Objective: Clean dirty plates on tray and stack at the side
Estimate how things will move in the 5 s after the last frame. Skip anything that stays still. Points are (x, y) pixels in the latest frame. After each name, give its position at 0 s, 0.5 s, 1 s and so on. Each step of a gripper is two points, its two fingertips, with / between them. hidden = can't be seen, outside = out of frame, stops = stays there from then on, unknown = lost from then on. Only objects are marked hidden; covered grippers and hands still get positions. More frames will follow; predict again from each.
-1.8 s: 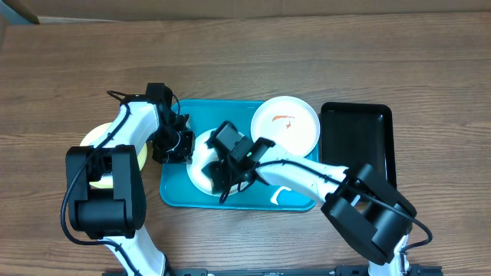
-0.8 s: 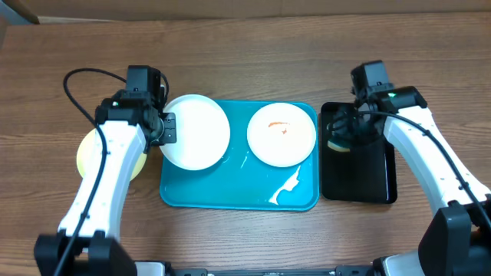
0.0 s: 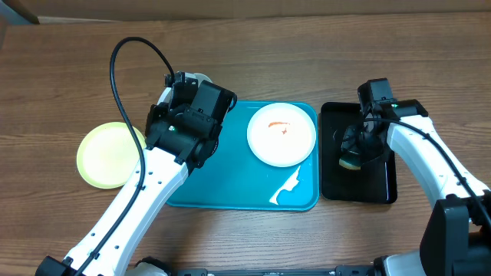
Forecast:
white plate: (186, 107) (183, 107) (128, 130) (120, 141) (112, 152) stops
pinkish-white plate: (282, 134) (282, 134) (282, 134) (282, 134) (282, 134) (282, 134) (282, 134) (274, 144) (262, 158) stops
green and yellow sponge: (351, 157) (351, 157) (351, 158) (351, 158) (351, 159) (351, 159) (351, 159) (351, 159) (348, 159) (343, 160) (316, 149)
robot's left gripper: (155, 112)/(156, 112) (151, 114)/(151, 114) (95, 147)/(95, 147) (79, 167)/(79, 167) (91, 155)/(107, 139) (196, 107)/(219, 108) (245, 124)/(263, 130) (242, 147)/(243, 147) (228, 151)/(228, 151) stops
robot's right gripper: (353, 155)/(354, 155) (353, 155)/(354, 155) (354, 155)/(354, 155) (354, 155)/(354, 155) (354, 156)/(354, 156) (354, 156)/(354, 156) (354, 157)/(354, 157) (354, 157)/(354, 157) (351, 149)/(352, 149) (344, 159)/(345, 159) (341, 135)/(342, 135)

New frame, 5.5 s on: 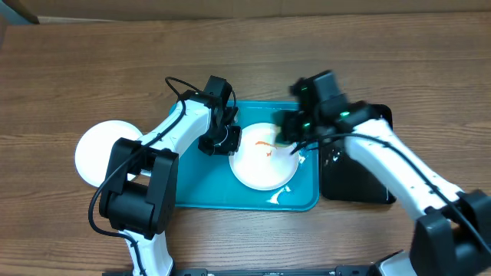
green and yellow sponge: (284, 133) (277, 144) (269, 154) (282, 165) (268, 158) (275, 155) (285, 158) (286, 166) (281, 161) (286, 155) (294, 146)
robot's right gripper: (283, 132)/(283, 132) (256, 150)/(256, 150) (273, 153)/(273, 153) (285, 166)/(286, 166) (256, 156)/(258, 156) (298, 164)/(299, 164) (278, 146)/(280, 146) (298, 168)/(298, 168) (286, 138)/(286, 138) (292, 160)/(292, 160) (298, 146)/(298, 146)

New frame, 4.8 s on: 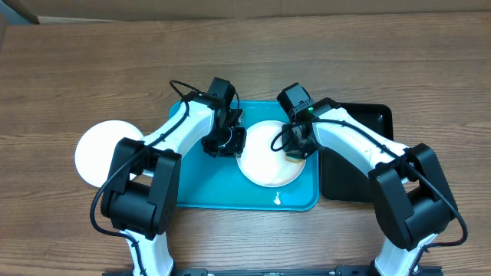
pinkish-white plate: (271, 153) (270, 147) (268, 154) (266, 159) (239, 142) (211, 122) (202, 110) (206, 108) (198, 112) (165, 130) (119, 134)
green and yellow sponge: (296, 152) (292, 137) (288, 150) (276, 175) (315, 149) (341, 145) (338, 160) stops
robot's left gripper: (238, 156)/(238, 156) (238, 155)/(238, 155) (235, 157)/(235, 157) (234, 156)/(234, 156) (208, 139)/(208, 139) (172, 121)/(172, 121) (177, 109)/(177, 109) (176, 107)/(176, 107) (175, 107)/(175, 107) (134, 134)/(134, 134) (76, 149)/(76, 149)
robot's right gripper: (298, 148)/(298, 148) (295, 132)/(295, 132) (286, 147)/(286, 147) (274, 174)/(274, 174) (321, 130)/(321, 130) (345, 144)/(345, 144) (342, 163)/(342, 163) stops

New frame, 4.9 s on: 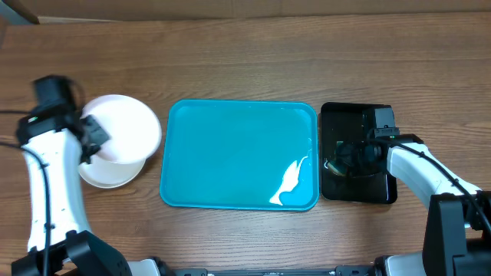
pinkish-white plate: (121, 129) (109, 153) stops
robot's left gripper: (88, 149)/(88, 148) (65, 157)/(74, 148) (95, 146)/(109, 135) (162, 135)/(184, 130) (171, 135)/(192, 132) (171, 136)/(193, 133) (164, 150)/(200, 147) (159, 164)/(197, 163) (141, 171)/(185, 175) (142, 175)/(185, 179) (142, 175)/(185, 179)
robot's right gripper: (342, 163)/(342, 164) (342, 164)/(343, 164) (343, 166)/(343, 167) (340, 143)/(340, 143) (339, 157)/(339, 157) (333, 131)/(360, 138) (343, 130)/(371, 136) (347, 158)/(386, 164) (353, 160)/(392, 166) stops

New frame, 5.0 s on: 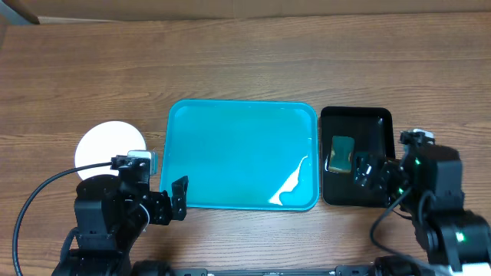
robot's left gripper: (142, 175)/(185, 179) (142, 175)/(185, 179) (142, 176)/(185, 179) (142, 176)/(185, 179) (142, 176)/(185, 179) (142, 176)/(185, 179) (137, 173)/(181, 175) (145, 166)/(185, 168) (148, 161)/(188, 164) stops
robot's right gripper: (353, 161)/(393, 167) (375, 151)/(421, 151) (361, 154)/(404, 147) (352, 159)/(391, 154) stops

